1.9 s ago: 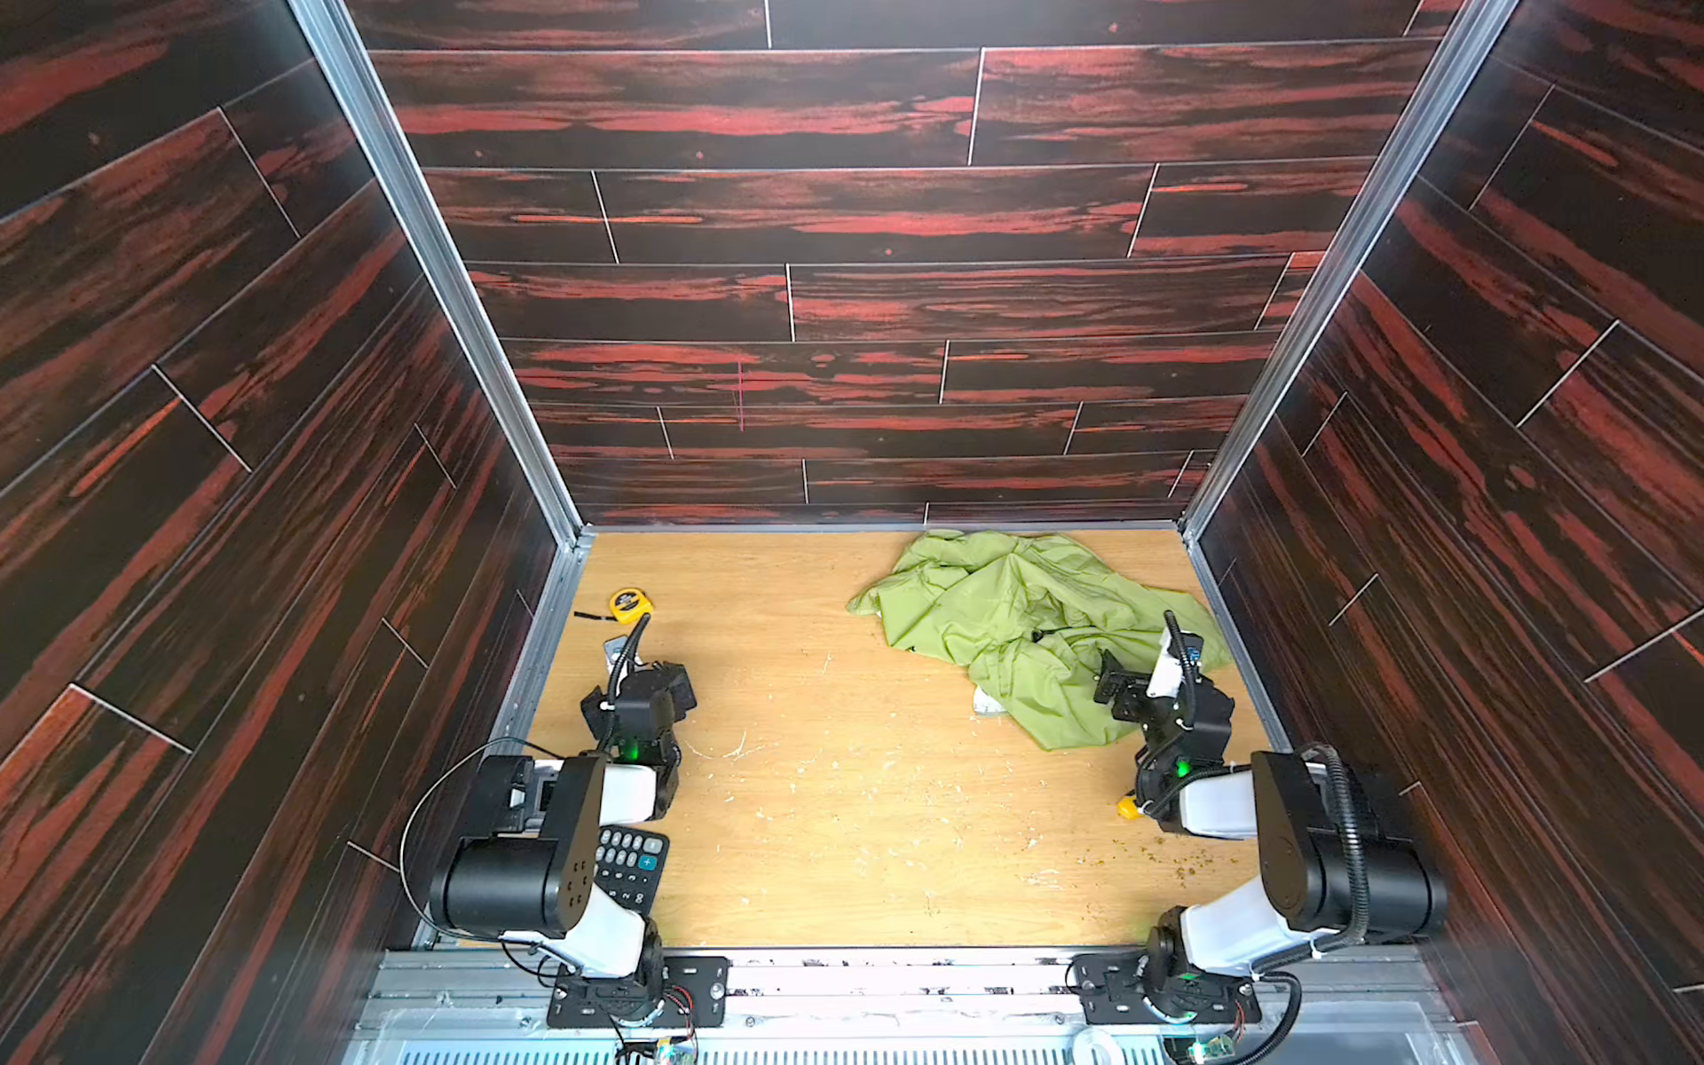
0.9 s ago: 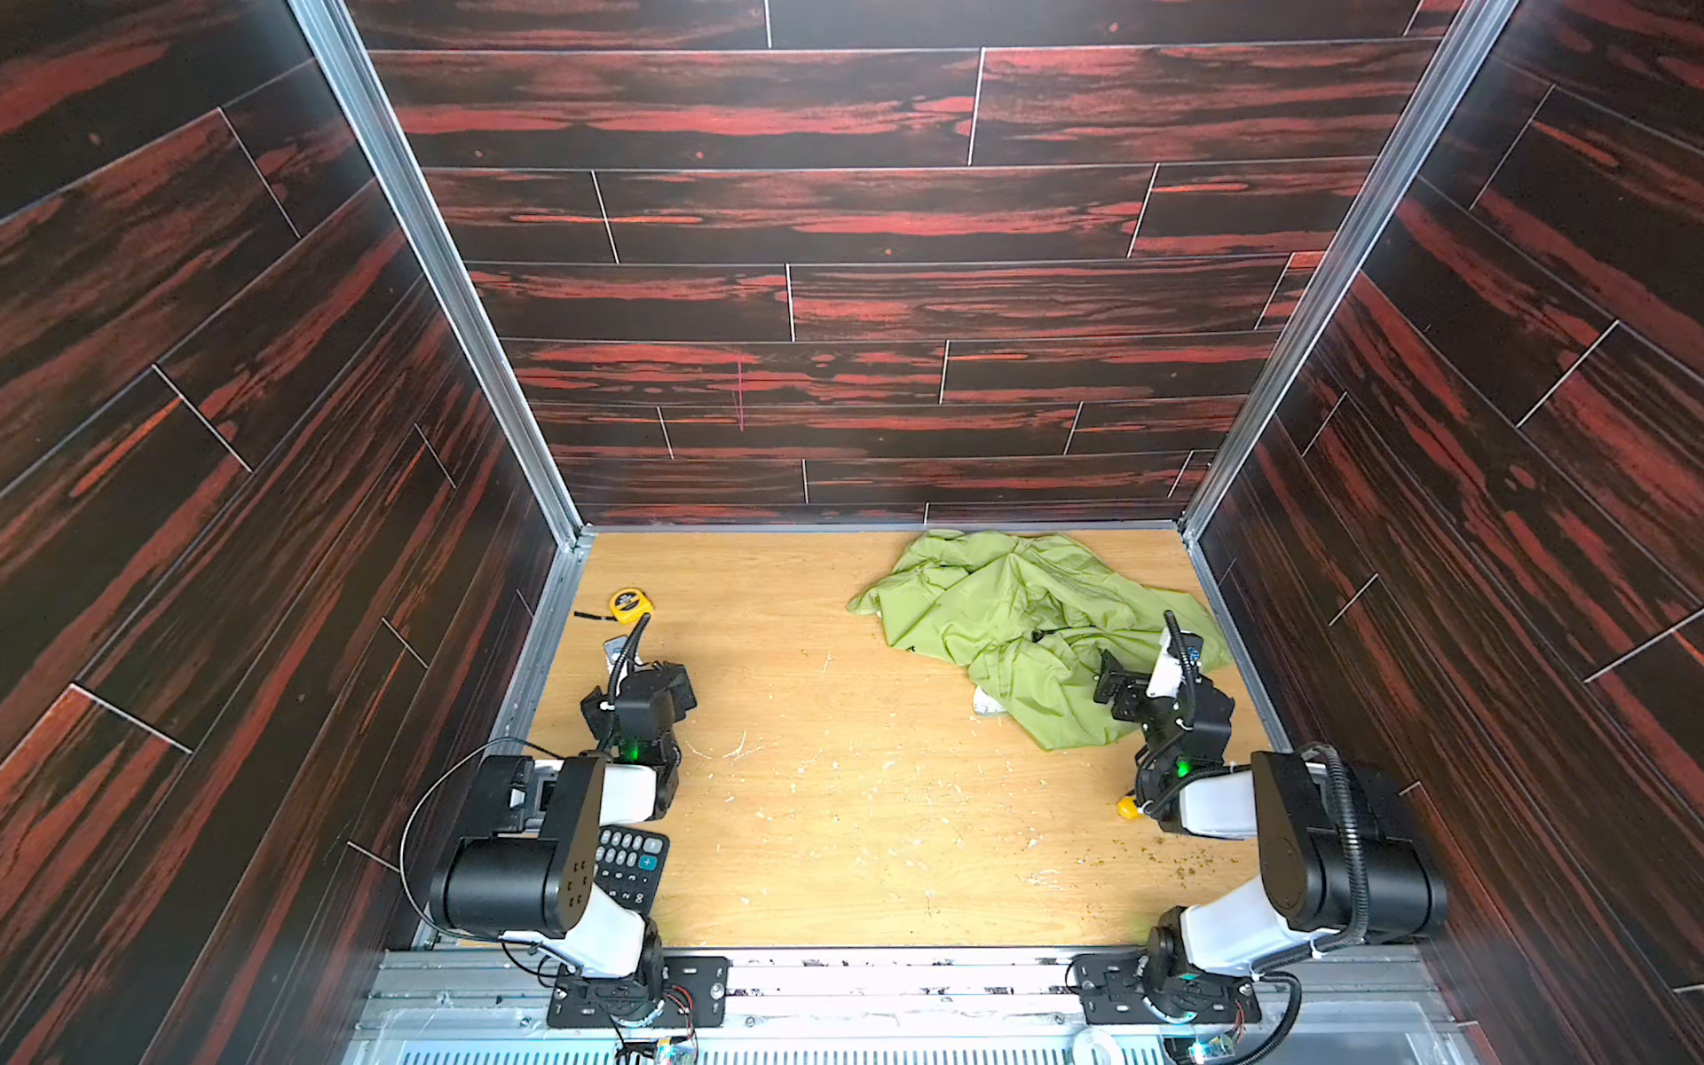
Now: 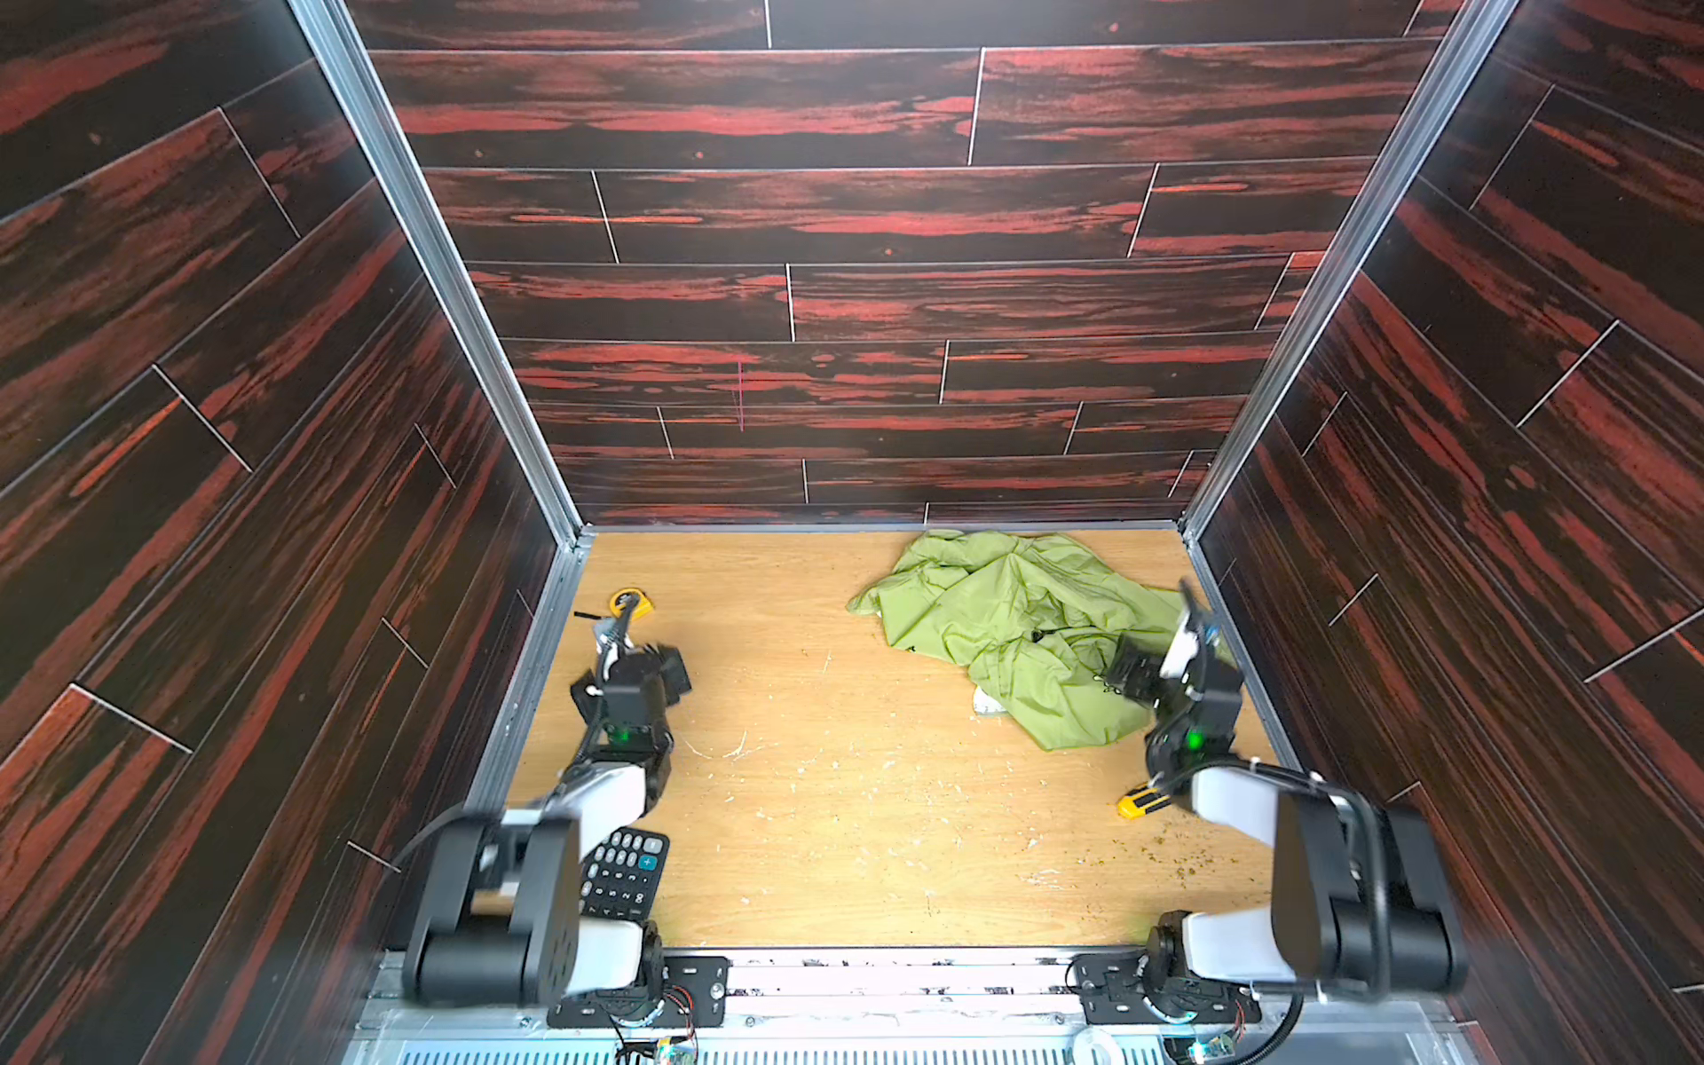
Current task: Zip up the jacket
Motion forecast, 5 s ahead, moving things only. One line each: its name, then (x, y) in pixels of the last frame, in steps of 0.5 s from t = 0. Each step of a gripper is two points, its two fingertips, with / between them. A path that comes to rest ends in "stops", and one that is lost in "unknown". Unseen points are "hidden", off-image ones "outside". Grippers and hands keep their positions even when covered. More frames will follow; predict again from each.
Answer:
green jacket with white patterned lining: (1041, 623) (1041, 623) (1041, 623) (1041, 623) (1041, 623) (1041, 623) (1041, 623) (1041, 623) (1001, 599) (823, 602) (924, 586)
robot's left gripper: (593, 672)/(658, 649) (544, 610)/(611, 567) (593, 586)/(645, 536) (659, 587)/(694, 537) (768, 645)/(796, 612) (787, 646)/(815, 613) (855, 637)/(882, 608) (899, 620)/(899, 620) (860, 511)/(861, 511) (795, 486)/(796, 485) (796, 474)/(797, 474)
robot's right gripper: (1122, 636)/(1186, 650) (1179, 482)/(1246, 508) (1145, 505)/(1194, 542) (1061, 548)/(1100, 576) (948, 592)/(993, 605) (960, 617)/(1013, 625) (986, 608)/(1003, 613) (981, 609)/(981, 609) (972, 513)/(972, 513) (967, 476)/(967, 476) (1018, 418)/(1018, 418)

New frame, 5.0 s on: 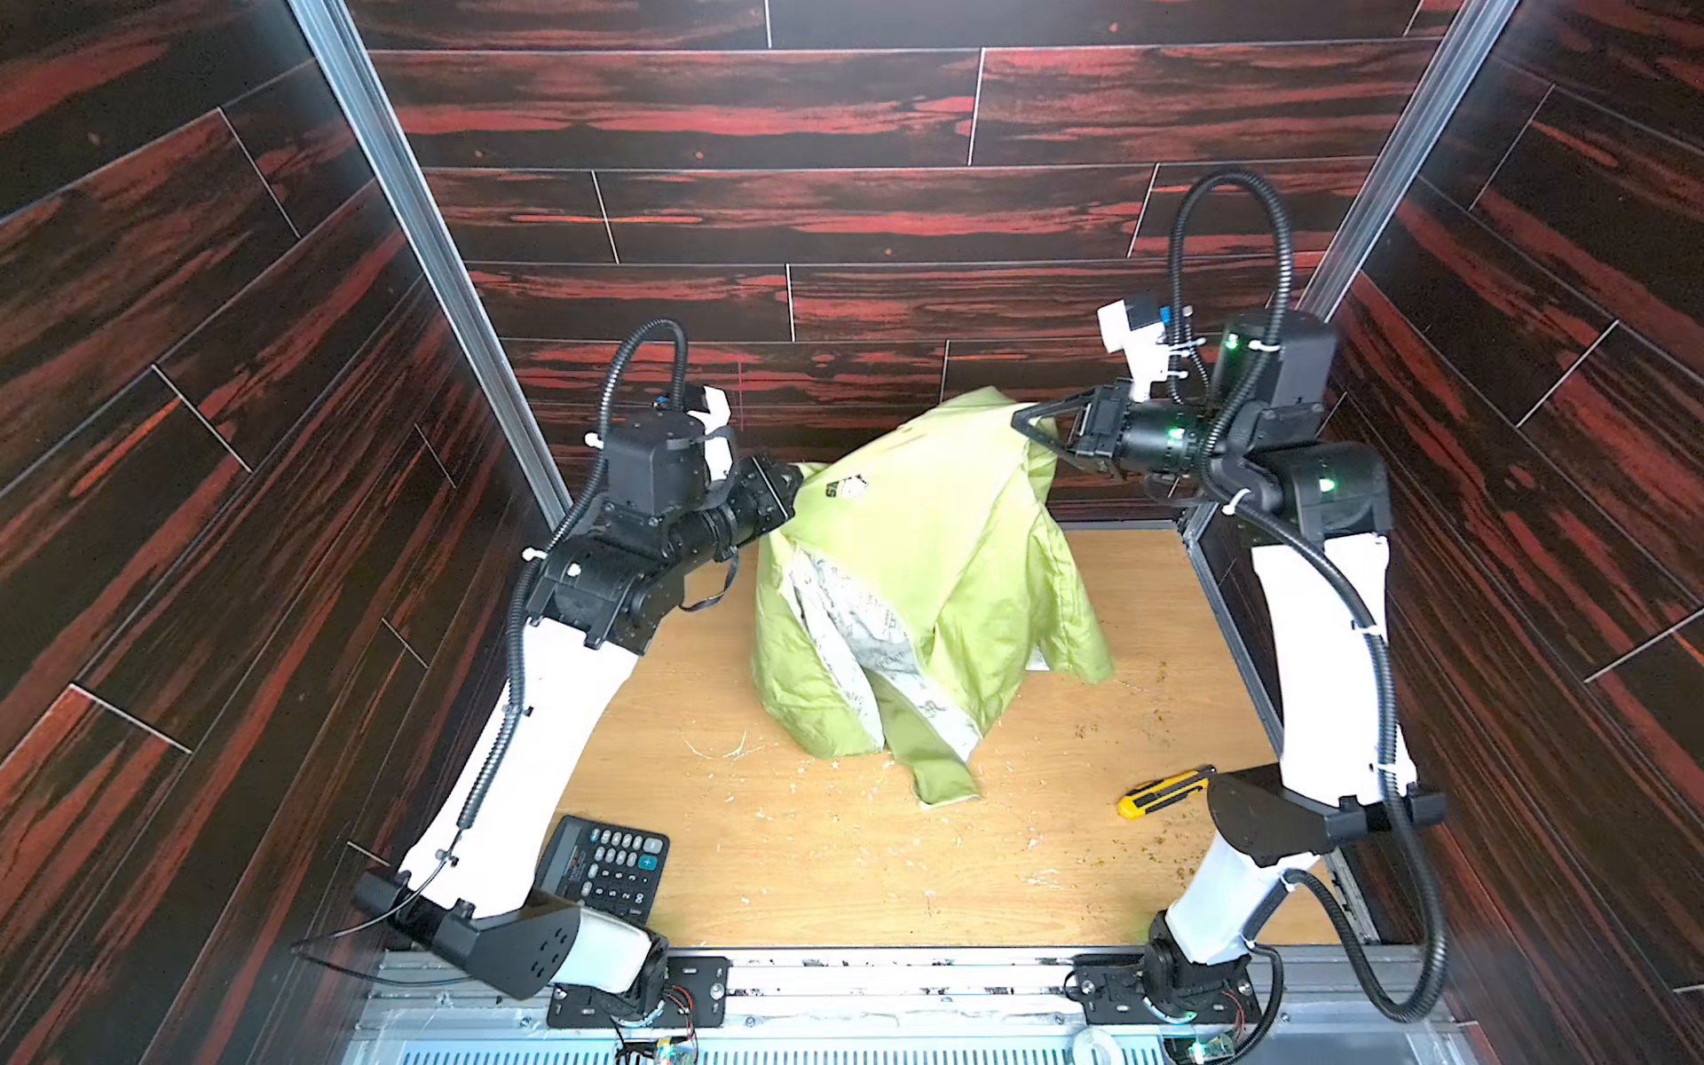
green jacket with white patterned lining: (924, 586) (930, 631) (932, 650) (934, 653) (934, 655) (943, 625) (907, 552) (883, 539) (902, 644) (898, 669) (891, 685)
robot's left gripper: (796, 474)/(797, 474) (771, 536)/(801, 515) (740, 672)/(778, 642) (740, 736)/(777, 700) (762, 705)/(777, 689) (778, 529)/(779, 528) (723, 332)/(723, 331) (680, 219)/(680, 217) (748, 366)/(749, 365) (781, 406)/(782, 404) (725, 462)/(755, 435)
robot's right gripper: (1018, 418)/(1018, 418) (1020, 508)/(1020, 508) (1039, 526)/(1039, 527) (1031, 565)/(1031, 565) (1033, 566)/(1033, 566) (1045, 539)/(1045, 539) (1073, 474)/(1073, 474) (1127, 464)/(1127, 464) (1068, 559)/(1068, 559) (1051, 548)/(1065, 560) (1043, 525)/(1071, 544)

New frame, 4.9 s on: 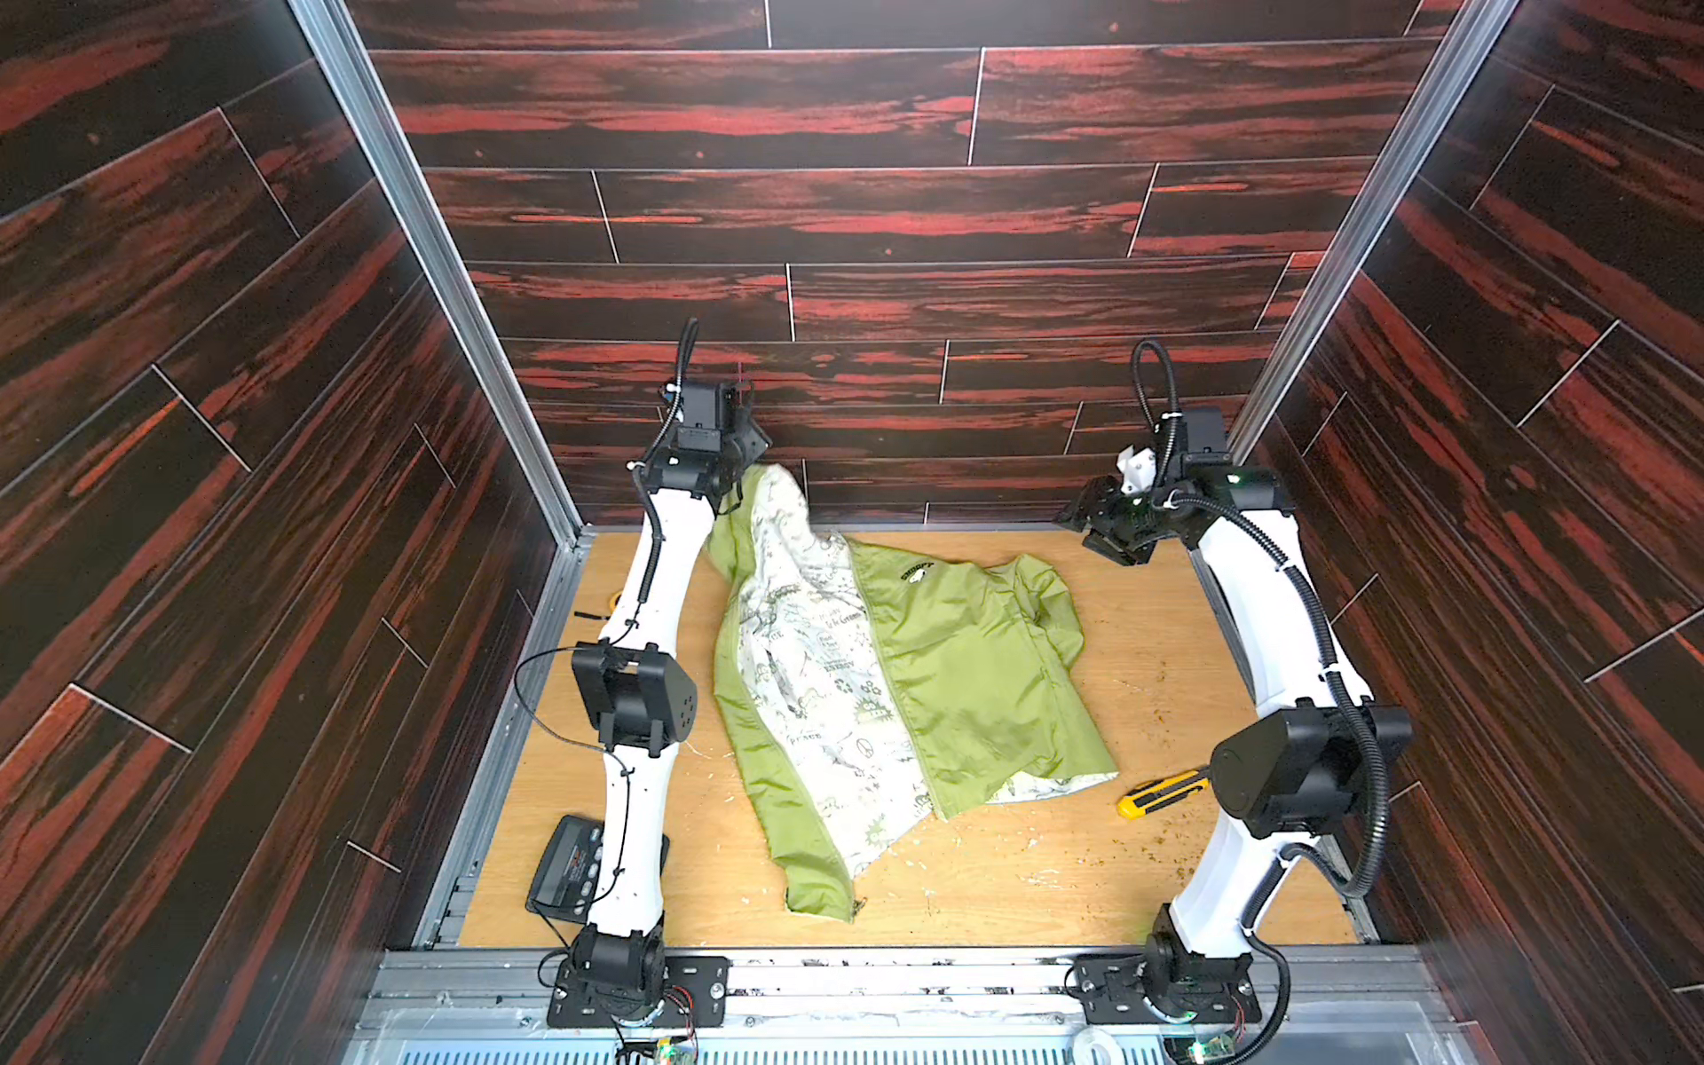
robot's left gripper: (729, 453)/(758, 426) (703, 491)/(735, 460) (731, 666)/(756, 635) (738, 658)/(761, 626) (749, 636)/(772, 604) (786, 604)/(807, 574) (838, 594)/(857, 565) (844, 598)/(862, 570) (853, 595)/(861, 582) (860, 523)/(861, 522) (784, 526)/(787, 520)
robot's right gripper: (1056, 519)/(1083, 540) (932, 650)/(962, 653) (905, 769)/(935, 763) (910, 765)/(933, 760) (920, 765)/(925, 764) (933, 731)/(933, 731) (952, 725)/(953, 725) (964, 717)/(964, 717) (980, 719)/(980, 719) (962, 734)/(962, 734) (887, 752)/(893, 751)

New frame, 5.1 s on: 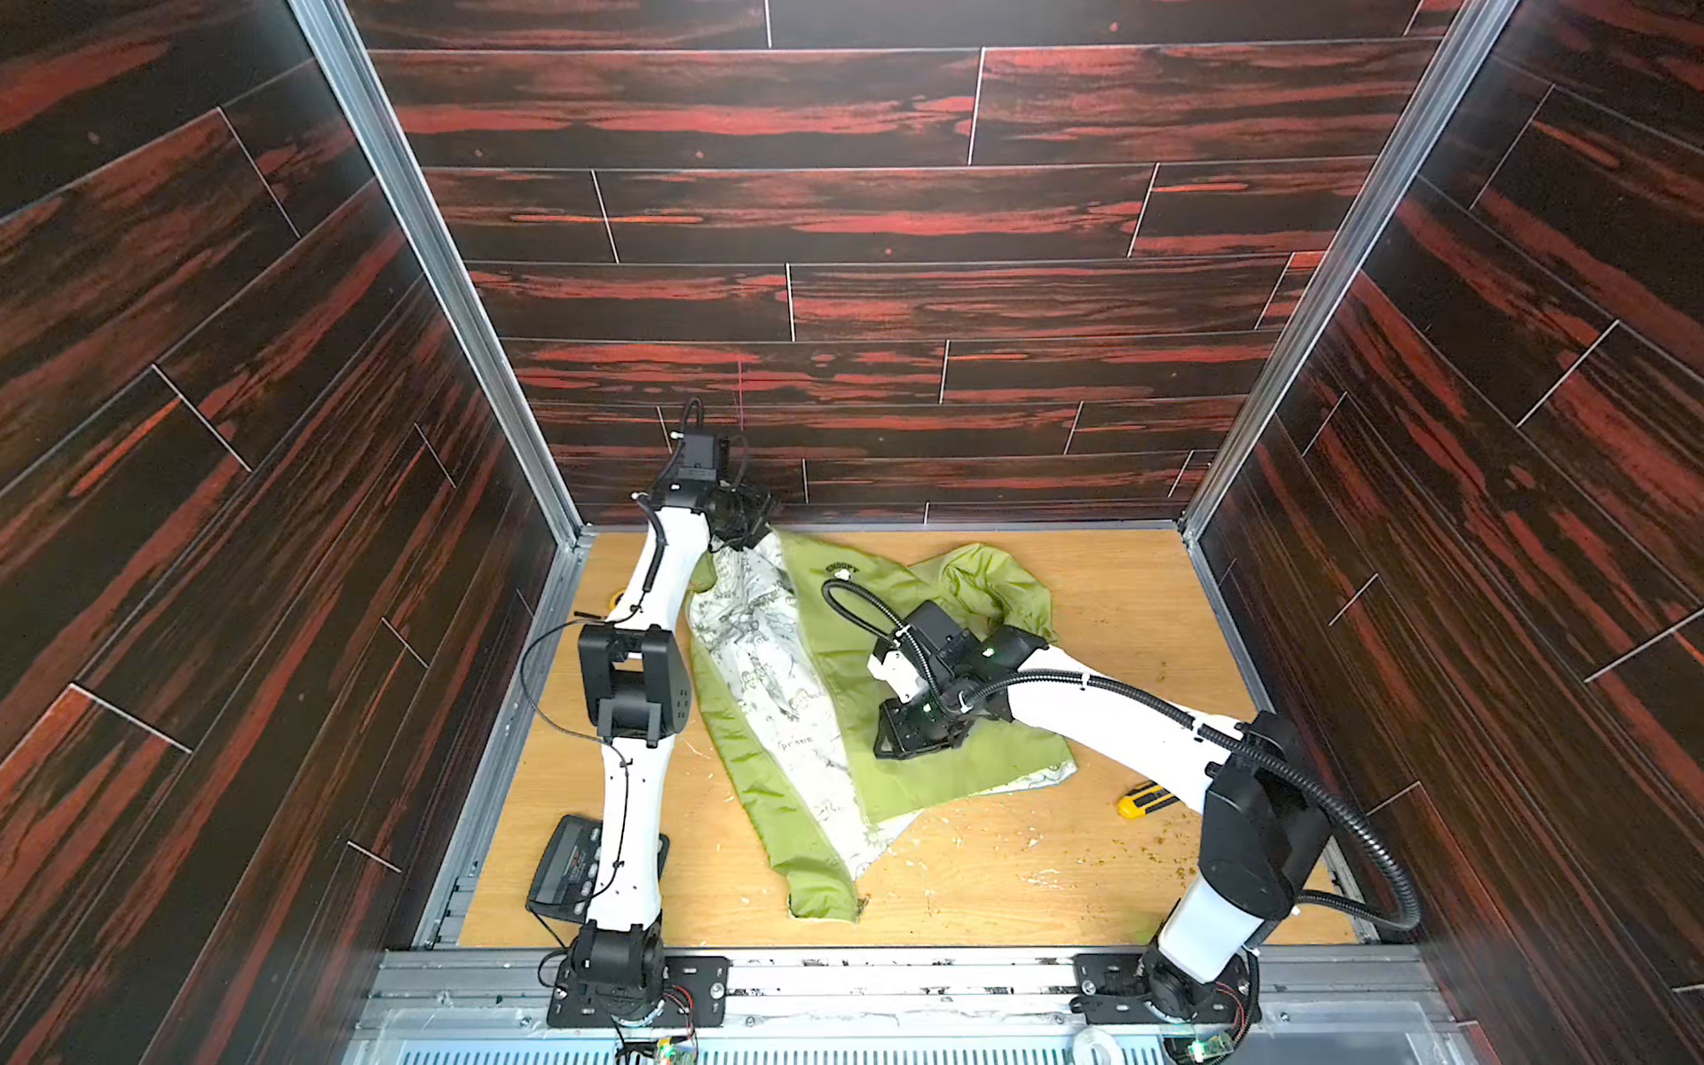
robot's left gripper: (772, 527)/(783, 505) (736, 563)/(759, 534) (702, 670)/(731, 642) (716, 669)/(732, 656) (767, 618)/(768, 617) (767, 602)/(792, 584) (745, 726)/(774, 703) (780, 811)/(809, 785) (775, 848)/(808, 821) (782, 885)/(821, 858) (820, 893)/(855, 873)
robot's right gripper: (877, 754)/(892, 750) (918, 700)/(952, 697) (987, 685)/(1026, 687) (1005, 693)/(1027, 695) (1046, 700)/(1046, 700) (1057, 667)/(1081, 676) (934, 714)/(959, 715) (891, 812)/(912, 812) (883, 803)/(905, 807) (882, 805)/(912, 809) (898, 821)/(929, 824)

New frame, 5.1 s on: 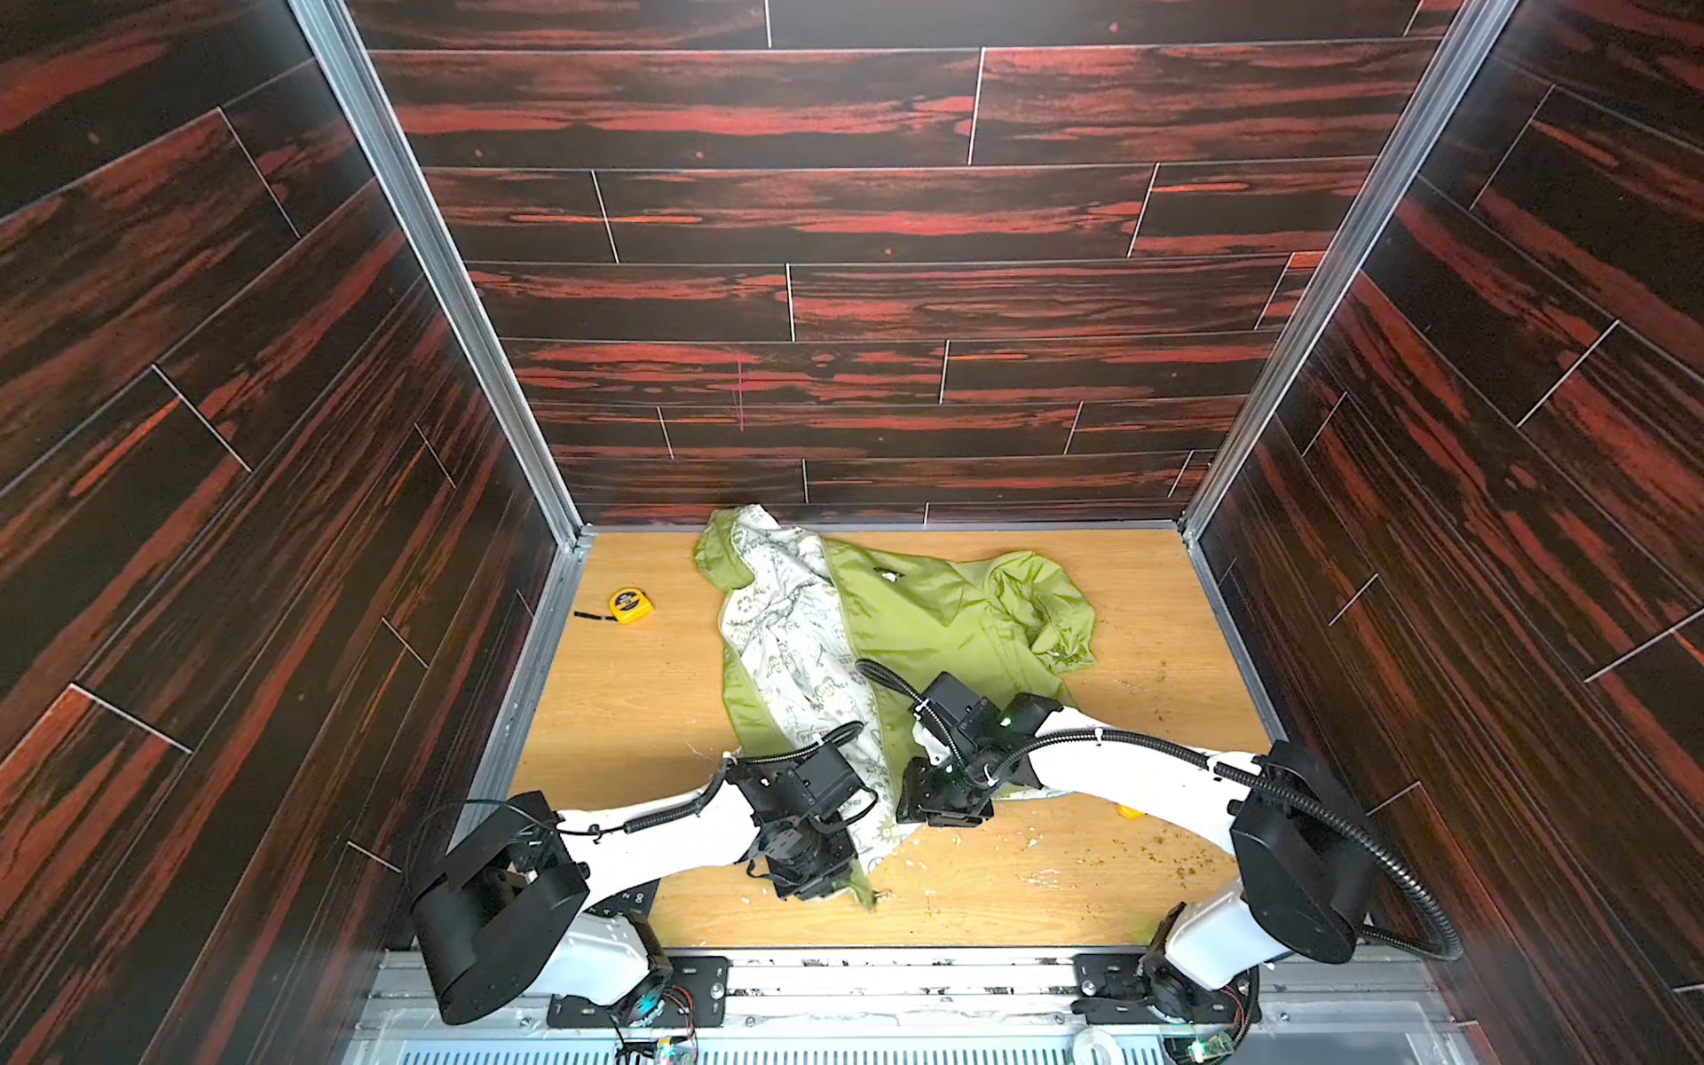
robot's left gripper: (832, 887)/(848, 877) (838, 834)/(838, 833) (841, 745)/(842, 744) (870, 726)/(870, 725) (873, 699)/(874, 699) stops
robot's right gripper: (899, 820)/(928, 823) (864, 790)/(893, 797) (854, 716)/(874, 731) (869, 704)/(886, 718) (887, 711)/(908, 730) (880, 704)/(900, 725) (878, 698)/(894, 716) (903, 702)/(911, 714) (896, 712)/(909, 725) (891, 693)/(903, 708) (886, 691)/(890, 701)

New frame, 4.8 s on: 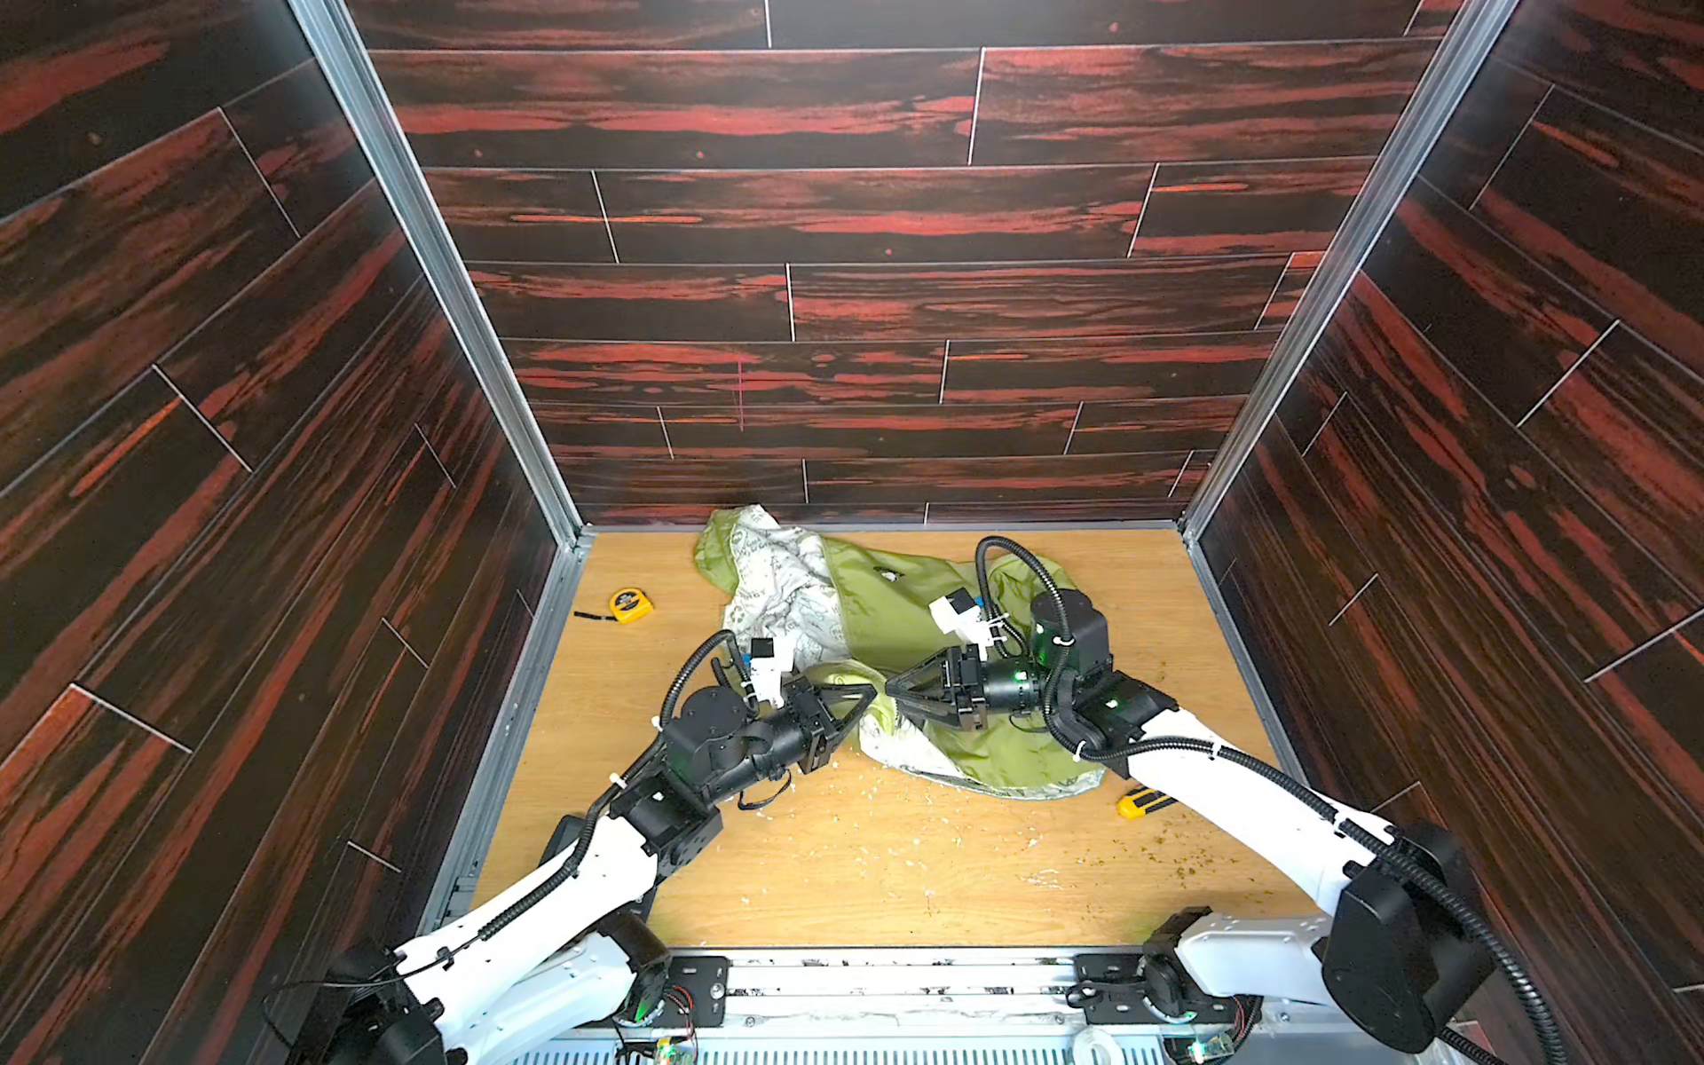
robot's left gripper: (874, 692)/(874, 692) (875, 687)/(875, 686) (858, 703)/(866, 677) (833, 751)/(846, 711) (869, 763)/(876, 717) (844, 743)/(845, 704) (873, 740)/(877, 712) (873, 740)/(876, 725) (867, 749)/(873, 731) (881, 740)/(885, 732) (886, 740)/(888, 737)
robot's right gripper: (886, 690)/(892, 703) (887, 696)/(889, 700) (885, 700)/(885, 700) (873, 699)/(873, 699) (868, 702)/(868, 703) (872, 713)/(872, 713) (874, 722)/(875, 722) (877, 723)/(877, 723) stops

